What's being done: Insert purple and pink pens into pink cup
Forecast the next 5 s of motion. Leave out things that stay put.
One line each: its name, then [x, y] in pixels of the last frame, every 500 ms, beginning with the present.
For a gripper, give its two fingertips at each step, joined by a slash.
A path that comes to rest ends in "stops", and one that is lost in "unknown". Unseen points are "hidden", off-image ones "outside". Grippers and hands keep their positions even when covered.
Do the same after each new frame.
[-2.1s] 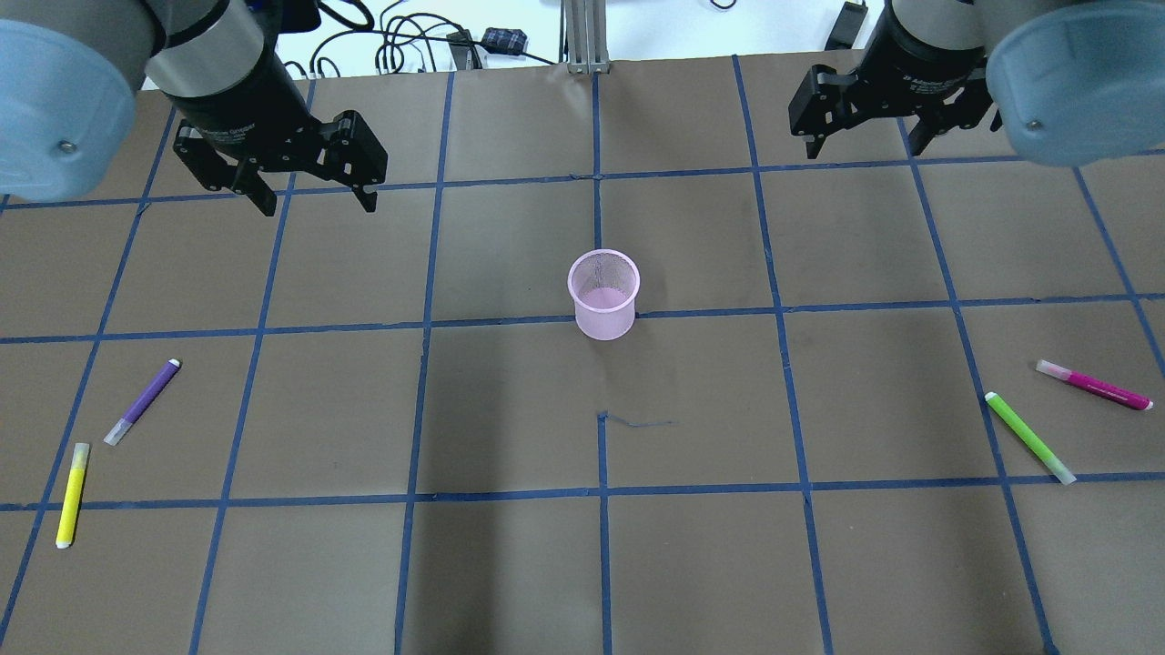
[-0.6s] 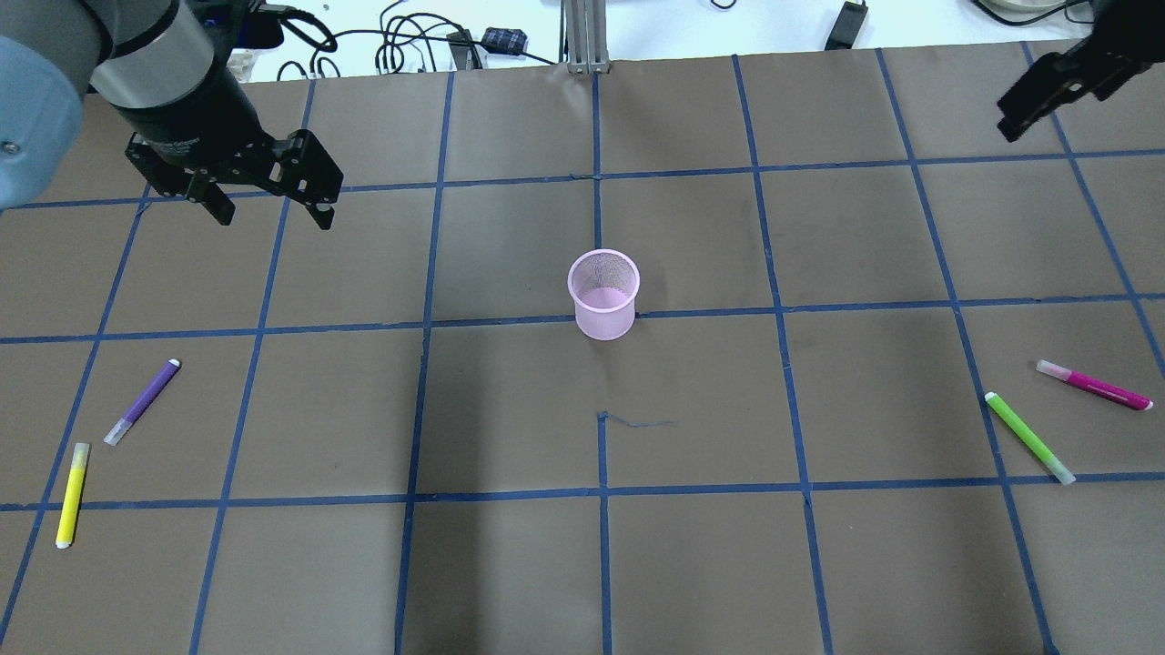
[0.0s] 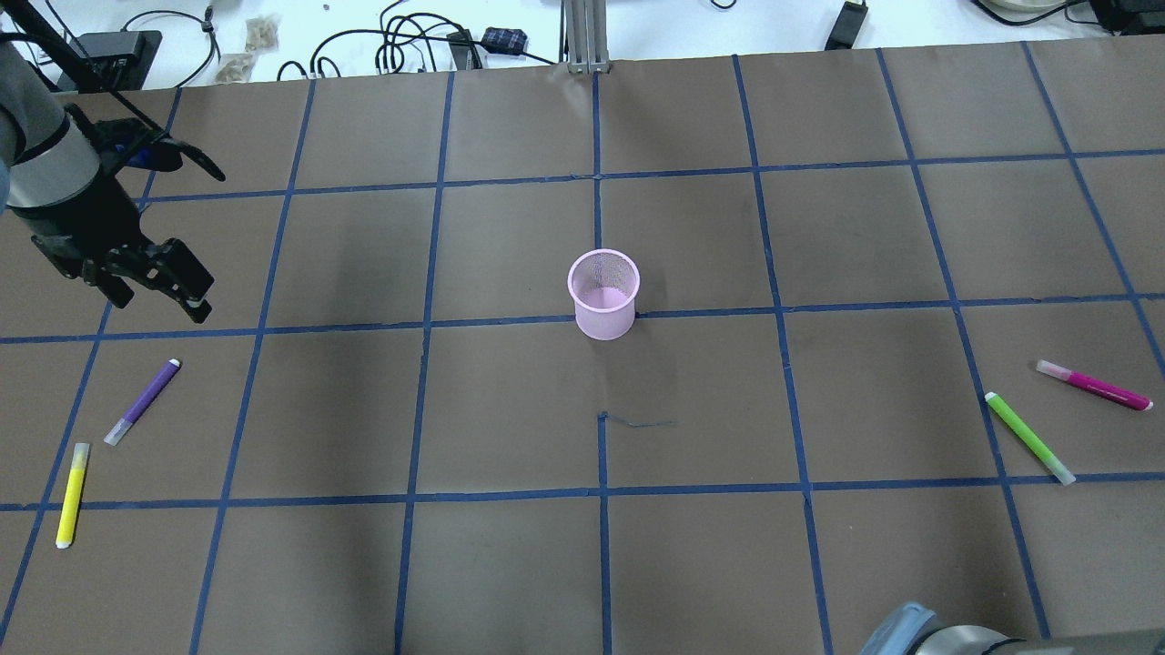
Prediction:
purple pen: [142, 402] [142, 402] [142, 402] [142, 402] [142, 402] [140, 402] [139, 400] [150, 388] [168, 370] [186, 351] [207, 338]
pink pen: [1094, 384] [1094, 384] [1094, 384] [1094, 384] [1094, 384] [1093, 386] [1096, 385] [1039, 361] [937, 321] [834, 280] [783, 260]
robot's left gripper: [132, 304]/[204, 317] [106, 332]/[158, 362] [118, 344]/[157, 377] [142, 344]/[174, 379] [154, 358]/[178, 384] [162, 366]/[178, 383] [168, 369]/[174, 376] [176, 343]/[182, 349] [185, 326]/[192, 333] [208, 312]/[215, 319] [221, 304]/[228, 310]
robot's right gripper: outside [1161, 324]/outside [1141, 373]/[1161, 325] [1140, 398]/[1153, 347] [1136, 415]/[1143, 364] [1132, 407]/[1136, 377] [1134, 397]/[1135, 386] outside [1084, 249]/[1090, 237] [882, 265]/[891, 254] [725, 278]/[736, 267]

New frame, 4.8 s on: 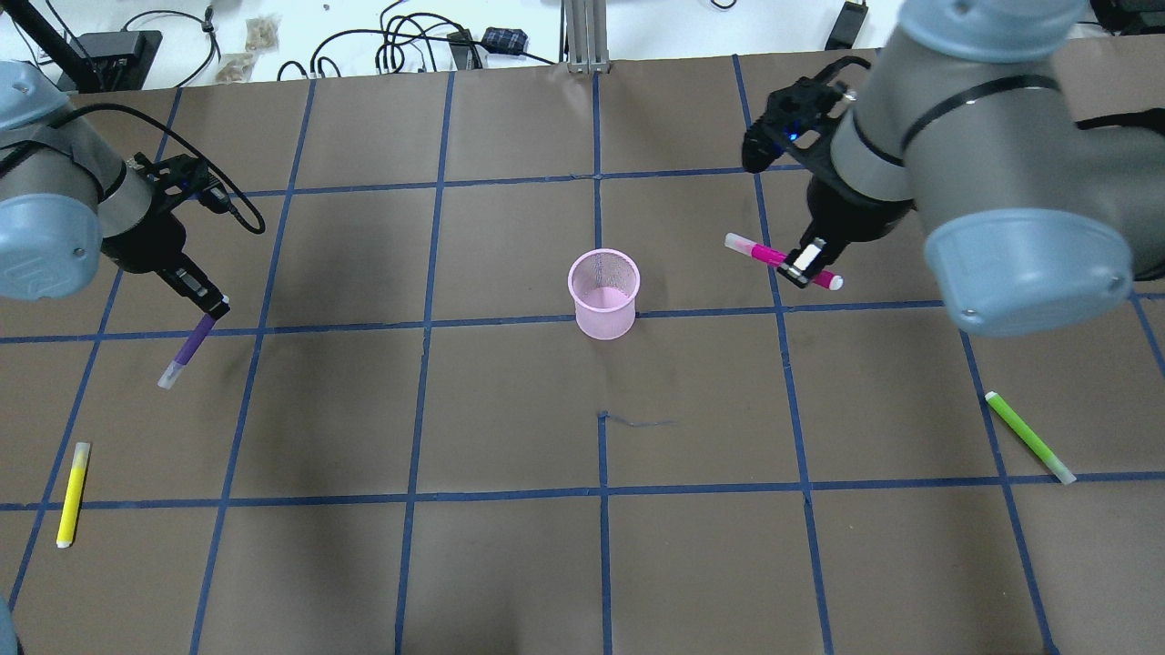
purple pen: [195, 342] [220, 333] [242, 325] [258, 318] [287, 301] [385, 253] [485, 214] [561, 195] [580, 222] [597, 241] [596, 253]
pink pen: [783, 260] hidden hidden hidden [606, 295] stops
robot's left gripper: [215, 307]/[222, 313] [239, 297]/[246, 303] [257, 286]/[265, 291] [273, 280]/[282, 285] [291, 262]/[300, 266] [399, 196]/[409, 197] [526, 158]/[538, 157] [550, 148]/[562, 148] [570, 181]/[582, 181] [588, 202]/[600, 202] [584, 215]/[596, 215]
robot's right gripper: [796, 278]/[806, 267] [675, 281]/[686, 271] [657, 297]/[667, 287] [637, 299]/[648, 288] [610, 267]/[661, 220] [708, 172]/[785, 127] [794, 172]/[887, 147] [808, 168]/[906, 150] stops

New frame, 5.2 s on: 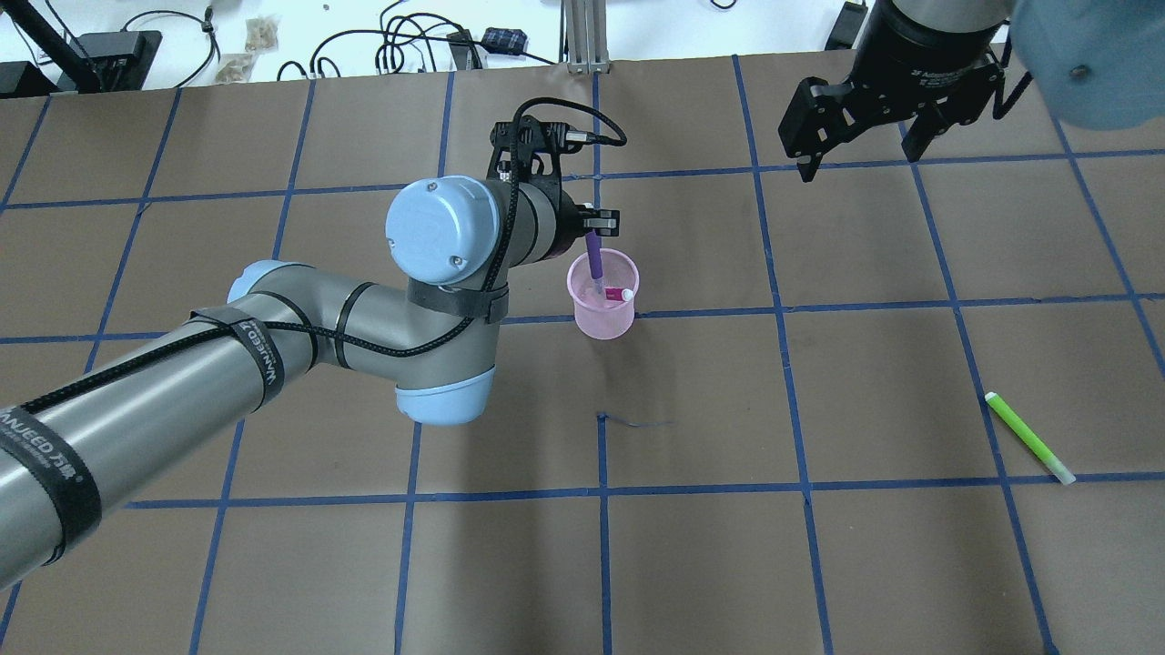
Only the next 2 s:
purple pen: [595, 257] [601, 271] [604, 280] stops
robot's left gripper: [582, 218]/[597, 218] [556, 221]/[613, 222] [509, 189]/[579, 188] [401, 220]/[477, 218] [269, 225]/[358, 218]

